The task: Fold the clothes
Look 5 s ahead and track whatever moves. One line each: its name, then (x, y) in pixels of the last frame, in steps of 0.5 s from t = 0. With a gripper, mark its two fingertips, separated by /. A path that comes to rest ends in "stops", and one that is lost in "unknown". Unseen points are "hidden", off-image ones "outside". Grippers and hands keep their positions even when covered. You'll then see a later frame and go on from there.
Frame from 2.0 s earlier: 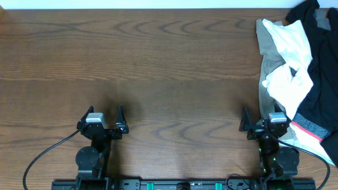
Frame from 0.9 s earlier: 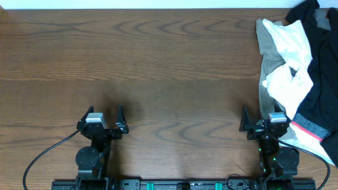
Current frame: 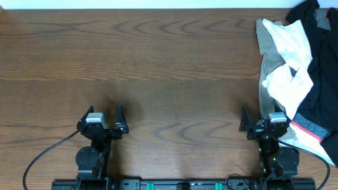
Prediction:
black polo shirt with white logo: (329, 88) (329, 88) (329, 88) (329, 88) (329, 88) (329, 88) (329, 88) (328, 88) (325, 89) (318, 89) (293, 87)
robot's left gripper: (94, 106)/(121, 106) (94, 106)/(121, 106) (90, 105)/(119, 104) (87, 102)/(117, 98) stops
robot's right gripper: (245, 107)/(274, 104) (246, 106)/(274, 105) (250, 106)/(280, 107) (251, 95)/(281, 97) (316, 94)/outside (321, 106)/outside (321, 105)/(336, 114) (325, 105)/(334, 111) (325, 106)/(325, 106) (304, 74)/(304, 74) (240, 75)/(240, 75)

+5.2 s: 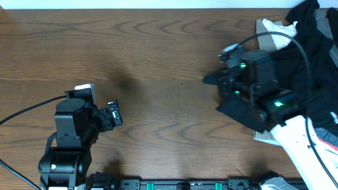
black polo shirt with white logo: (283, 86) (242, 83) (193, 88) (193, 89) (193, 90) (193, 91) (168, 92) (144, 93) stops
robot's left gripper: (88, 104)/(117, 100) (88, 104)/(117, 100) (88, 104)/(117, 100) (113, 105)/(129, 102) (160, 104)/(164, 104) (175, 117)/(180, 118) (146, 124)/(150, 122) (97, 106)/(101, 103) (108, 107)/(122, 99) (114, 140)/(130, 131) (123, 132)/(125, 130)
robot's right gripper: (217, 73)/(217, 73) (165, 72)/(165, 72) (128, 81)/(147, 69) (192, 61)/(220, 52) (211, 69)/(240, 63) (213, 74)/(241, 68) (219, 81)/(248, 75) (221, 84)/(250, 78) (222, 84)/(251, 79) (232, 85)/(261, 82) (233, 85)/(262, 83)

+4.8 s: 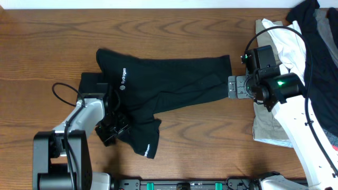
robot's left gripper: (116, 140)/(130, 131) (114, 130)/(114, 130) (98, 122)/(98, 121) (99, 123)/(99, 122) (99, 123)/(99, 123) (103, 121)/(103, 121) stops
robot's right gripper: (233, 85)/(262, 83) (232, 85)/(261, 83) (217, 82)/(236, 81) (205, 83)/(217, 82) (210, 82)/(210, 82) (223, 84)/(223, 84) (224, 76)/(235, 76) (224, 101)/(232, 101) (218, 106)/(226, 107) (213, 106)/(226, 107) (213, 105)/(225, 106)

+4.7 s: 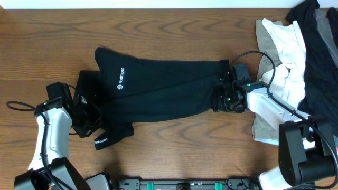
black polo shirt with white logo: (145, 92) (145, 90) (146, 89) (149, 88) (156, 92) (159, 100) (163, 108) (164, 89) (164, 44) (172, 39) (178, 72)
robot's left gripper: (104, 120)/(104, 120) (104, 120)/(104, 120) (104, 121)/(105, 121) (95, 111)/(95, 110) (93, 107)/(94, 107) (87, 93)/(88, 92) (74, 83)/(75, 83) (76, 46)/(77, 46) outside (120, 59)/(120, 59) (133, 108)/(133, 108)
robot's right gripper: (212, 106)/(226, 107) (213, 104)/(225, 106) (218, 106)/(218, 106) (231, 85)/(231, 85) (246, 92)/(246, 92) (261, 77)/(261, 77) (303, 69)/(303, 69) (274, 41)/(274, 41) outside (275, 57)/(275, 57) (266, 91)/(266, 91)

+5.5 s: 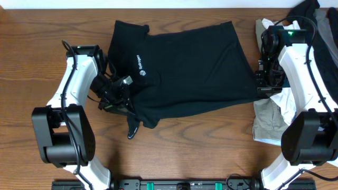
black polo shirt with white logo: (178, 74) (175, 77) (175, 77) (175, 77) (168, 75) (164, 74) (166, 75) (168, 75) (170, 76) (171, 80) (171, 81)
robot's left gripper: (131, 113)/(135, 112) (116, 97)/(123, 96) (102, 87)/(112, 84) (109, 90)/(110, 90) (93, 72)/(94, 71) (74, 77)/(88, 71) (108, 104)/(119, 100) (131, 120)/(140, 117) (130, 118)/(131, 117) (122, 121)/(123, 121) (116, 123)/(116, 122)
robot's right gripper: (269, 95)/(269, 95) (269, 94)/(269, 94) (269, 94)/(269, 94) (269, 94)/(269, 94) (269, 94)/(269, 94) (269, 94)/(269, 94) (269, 94)/(269, 94) (269, 93)/(269, 93) (268, 95)/(268, 95) (266, 100)/(266, 100) (261, 119)/(261, 119)

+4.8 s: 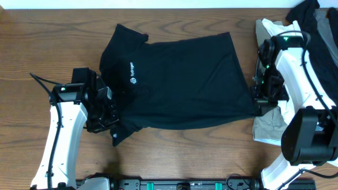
black polo shirt with white logo: (172, 83) (170, 79) (167, 76) (166, 73) stops
robot's left gripper: (118, 122)/(119, 122) (115, 110)/(115, 110) (115, 95)/(116, 95) (114, 89)/(115, 88) (109, 99)/(122, 94) (112, 104)/(124, 100) (126, 105)/(126, 105) (115, 67)/(124, 63) (121, 92)/(130, 87) (124, 96)/(134, 90) (137, 88)/(137, 87)
robot's right gripper: (263, 114)/(263, 114) (255, 105)/(255, 105) (250, 83)/(250, 83) (248, 73)/(248, 73) (244, 76)/(251, 76) (243, 90)/(248, 90) (243, 92)/(247, 92) stops

